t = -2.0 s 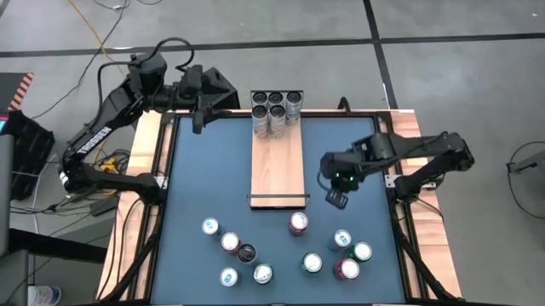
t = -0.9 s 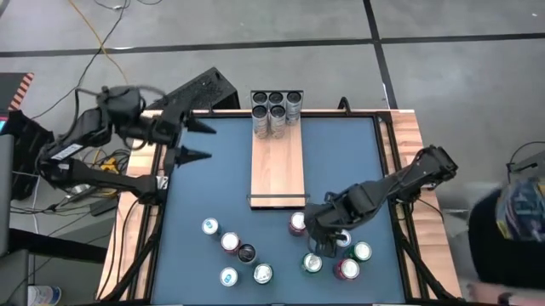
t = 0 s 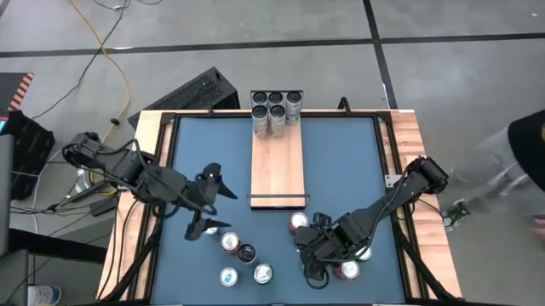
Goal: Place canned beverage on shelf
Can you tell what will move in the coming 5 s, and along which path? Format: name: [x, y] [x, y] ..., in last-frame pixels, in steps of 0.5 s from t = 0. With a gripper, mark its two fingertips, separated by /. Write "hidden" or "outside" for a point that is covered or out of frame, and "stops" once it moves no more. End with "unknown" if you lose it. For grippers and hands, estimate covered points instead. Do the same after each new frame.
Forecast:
robot's left gripper: [237, 200]/[232, 225] [245, 218]/[235, 242] [249, 225]/[240, 248] [255, 224]/[251, 246] [258, 217]/[253, 240] [259, 218]/[253, 240] [253, 231]/[243, 254] [255, 244]/[243, 265] stops
robot's right gripper: [302, 258]/[306, 241] [302, 261]/[305, 245] [300, 261]/[303, 245] [293, 257]/[297, 240] [292, 254]/[296, 237] [292, 250]/[296, 234] [286, 251]/[291, 234] [279, 261]/[284, 245] [281, 265]/[285, 248] stops

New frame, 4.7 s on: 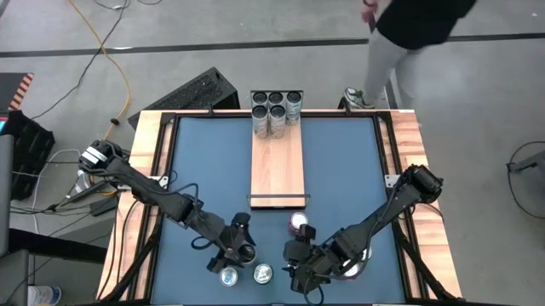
silver can with black lid: [248, 256] [249, 255] [250, 253] [249, 245] [244, 234] [246, 198] [251, 163] [256, 146] [257, 145] stops
robot's left gripper: [255, 247]/[245, 267] [255, 246]/[247, 264] [256, 247]/[250, 262] [253, 236]/[247, 252] [243, 224]/[236, 240] [241, 182]/[232, 200] [253, 144]/[245, 157] [259, 132]/[254, 143] [260, 136]/[254, 146] [261, 133]/[256, 146] [265, 128]/[262, 143]
robot's right gripper: [283, 268]/[286, 251] [282, 268]/[285, 250] [282, 268]/[285, 250] [281, 269]/[286, 252] [280, 266]/[286, 250] [282, 252]/[289, 236] [294, 229]/[302, 214] [300, 186]/[311, 173] [293, 156]/[304, 143] [279, 145]/[286, 131] [284, 139]/[287, 124]

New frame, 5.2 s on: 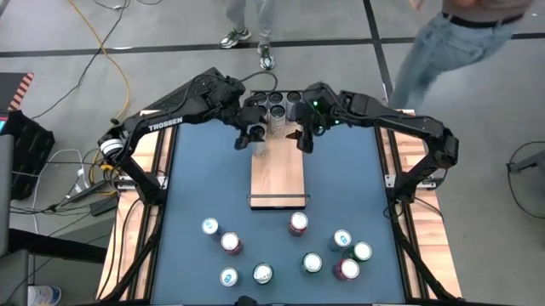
robot's left gripper: [268, 125]/[266, 141] [256, 108]/[257, 125] [230, 99]/[235, 115] [223, 100]/[230, 115] stops
robot's right gripper: [286, 135]/[288, 121] [276, 127]/[277, 111] [254, 133]/[253, 117] [252, 138]/[250, 124] [253, 142]/[252, 128] [255, 142]/[255, 129] [257, 145]/[257, 129] [258, 147]/[258, 129] [256, 145]/[254, 126] [256, 148]/[254, 131] [257, 144]/[258, 132]

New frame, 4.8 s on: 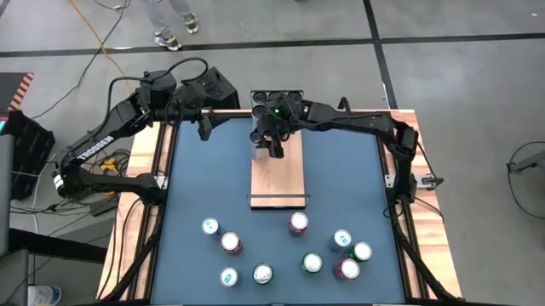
silver can with black lid: [258, 146] [267, 148] [289, 132] [297, 126] stops
robot's right gripper: [256, 145]/[255, 132] [263, 145]/[266, 133] [286, 133]/[293, 123] [297, 119]/[307, 112] [295, 119]/[305, 112] [297, 117]/[307, 110] [291, 123]/[300, 115] [290, 119]/[299, 111] stops

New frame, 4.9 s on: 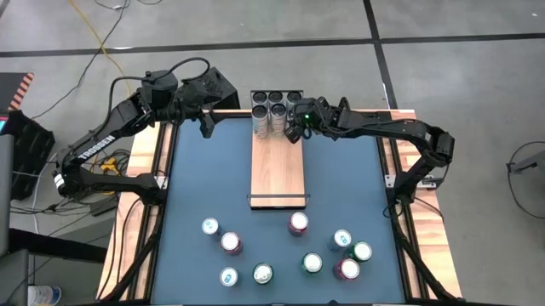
robot's left gripper: [222, 100]/[230, 114] [222, 100]/[230, 114] [222, 100]/[230, 114] [222, 101]/[230, 115] [233, 135]/[234, 151] [209, 173]/[212, 190] [196, 200]/[195, 222] [210, 214]/[208, 234] [218, 216]/[215, 236] [221, 218]/[219, 237] [213, 215]/[213, 231]
robot's right gripper: [289, 119]/[299, 110] [291, 116]/[301, 107] [289, 116]/[301, 105] [286, 111]/[298, 99] [310, 95]/[322, 77] [332, 107]/[343, 88] [309, 145]/[317, 125] [297, 170]/[302, 149] stops

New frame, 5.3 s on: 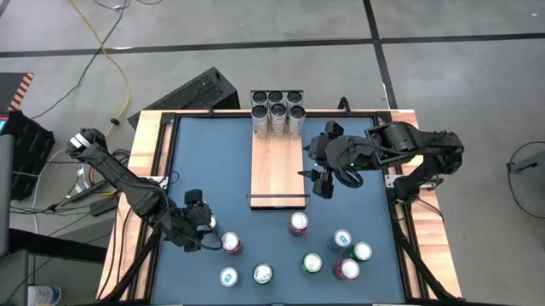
blue can with silver lid: [212, 228] [219, 228] [232, 204] [244, 184] [254, 178] [254, 181] [261, 178] [261, 177] [260, 173] [256, 153] [260, 124]
robot's left gripper: [212, 218]/[212, 231] [219, 216]/[215, 231] [230, 178]/[224, 196] [243, 170]/[235, 187] [252, 170]/[243, 185] [252, 175]/[242, 188] [260, 172]/[249, 182] [260, 170]/[249, 181] [260, 168]/[249, 179] [250, 142]/[244, 163] [211, 117]/[216, 144]
robot's right gripper: [299, 172]/[304, 151] [303, 165]/[306, 143] [318, 153]/[314, 129] [294, 171]/[283, 151] [274, 183]/[264, 165] [272, 190]/[257, 168] [266, 192]/[252, 171] [263, 193]/[251, 174] [259, 187]/[252, 174] [253, 169]/[247, 157] [251, 129]/[248, 117]

